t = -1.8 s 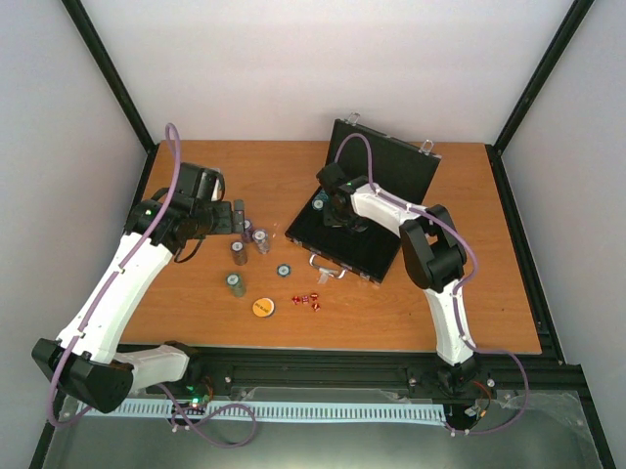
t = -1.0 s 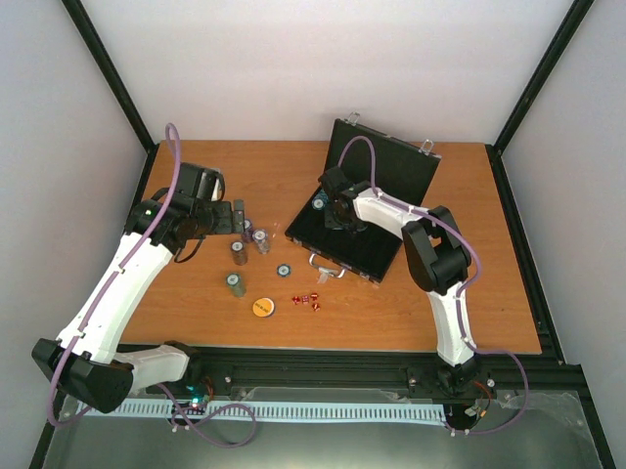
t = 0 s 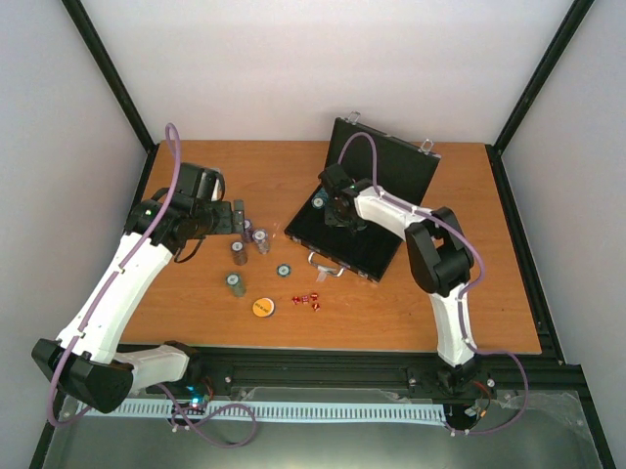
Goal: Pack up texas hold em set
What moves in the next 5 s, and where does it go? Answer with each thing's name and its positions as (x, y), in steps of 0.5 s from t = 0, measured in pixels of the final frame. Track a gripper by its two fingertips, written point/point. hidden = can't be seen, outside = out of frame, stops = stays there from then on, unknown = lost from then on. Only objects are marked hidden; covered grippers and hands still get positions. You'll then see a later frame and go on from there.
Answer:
robot's right gripper: (335, 220)/(346, 220) (330, 209)/(341, 209) (332, 219)/(343, 219) (327, 223)/(338, 222) (330, 222)/(342, 221) (331, 225)/(343, 223) (331, 224)/(343, 222) (322, 224)/(334, 222) (335, 228)/(350, 225) (332, 231)/(352, 227) (322, 222)/(342, 219)

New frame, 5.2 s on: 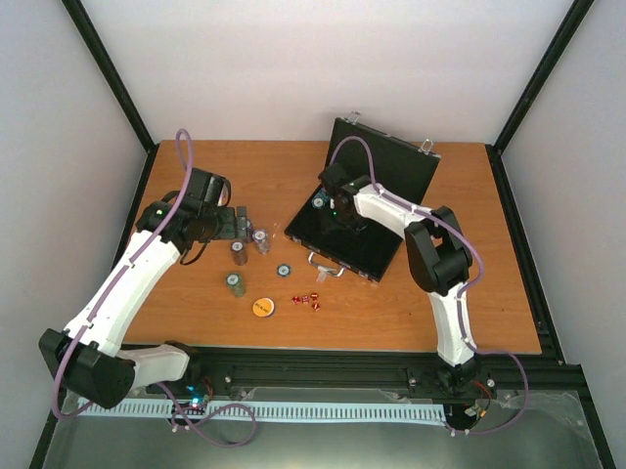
robot's left gripper: (204, 224)/(244, 222) (204, 224)/(244, 223) (204, 224)/(244, 223) (204, 224)/(244, 223) (203, 224)/(243, 222) (203, 224)/(243, 222) (201, 222)/(242, 221) (194, 223)/(235, 222) (190, 229)/(232, 227) stops
robot's right gripper: (326, 229)/(346, 226) (326, 229)/(346, 226) (318, 223)/(337, 221) (318, 218)/(337, 215) (323, 229)/(343, 226) (323, 230)/(345, 226) (305, 241)/(338, 229) (313, 316)/(334, 301) (308, 315)/(323, 306) (313, 312)/(322, 306) (320, 300)/(324, 296)

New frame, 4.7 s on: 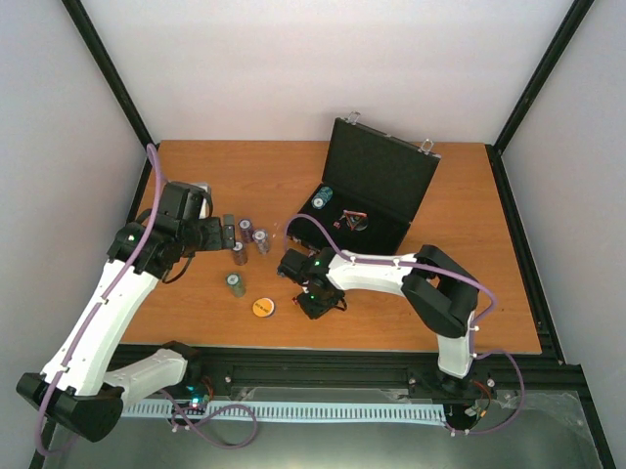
robot's right gripper: (317, 310)/(321, 307) (331, 265)/(336, 262) (338, 231)/(343, 229) (339, 229)/(343, 226) (342, 232)/(346, 229) (341, 229)/(348, 225) (339, 230)/(351, 223) (332, 224)/(346, 219) (330, 229)/(344, 225) (333, 226)/(348, 221) (312, 268)/(331, 254)

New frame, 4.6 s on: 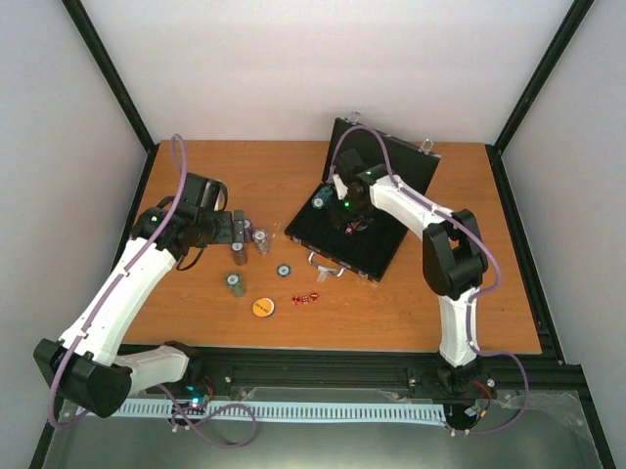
robot's right gripper: (332, 222)/(350, 216) (311, 289)/(330, 275) (310, 306)/(328, 291) (314, 299)/(322, 293) (318, 294)/(322, 291) (342, 234)/(347, 233) (346, 235)/(350, 234) (339, 227)/(344, 226) (343, 226)/(347, 224) (340, 229)/(351, 224) (333, 220)/(352, 213)

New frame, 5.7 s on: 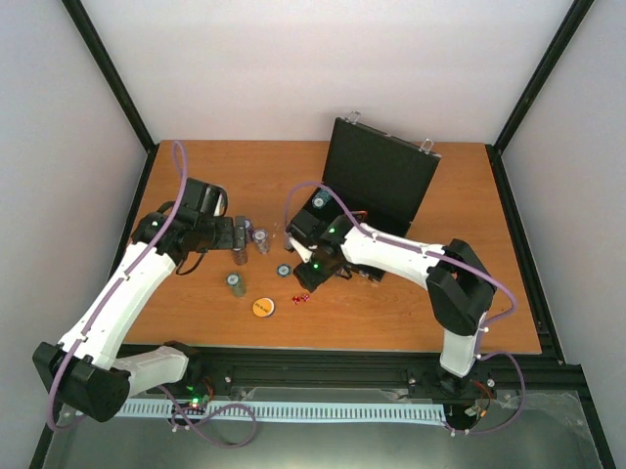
red die: (304, 297) hidden hidden hidden hidden hidden hidden hidden hidden (355, 233) hidden
robot's right gripper: (304, 285)/(320, 272) (302, 297)/(318, 285) (302, 306)/(316, 293) (305, 300)/(309, 296) (309, 289)/(312, 286) (349, 228)/(354, 227) (359, 230)/(363, 230) (356, 235)/(361, 234) (354, 235)/(361, 234) (351, 226)/(362, 225) (321, 241)/(343, 235)

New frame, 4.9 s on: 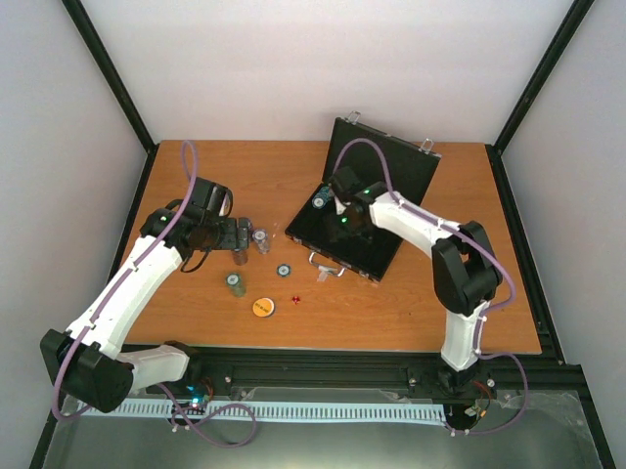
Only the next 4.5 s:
red die: (296, 299) (296, 299) hidden hidden hidden hidden hidden hidden hidden (358, 232)
robot's right gripper: (330, 235)/(350, 230) (285, 293)/(304, 280) (289, 302)/(301, 293) (295, 306)/(303, 299) (297, 303)/(301, 299) (323, 257)/(327, 255) (355, 239)/(360, 238) (356, 236)/(361, 235) (351, 236)/(365, 232) (348, 222)/(363, 219)

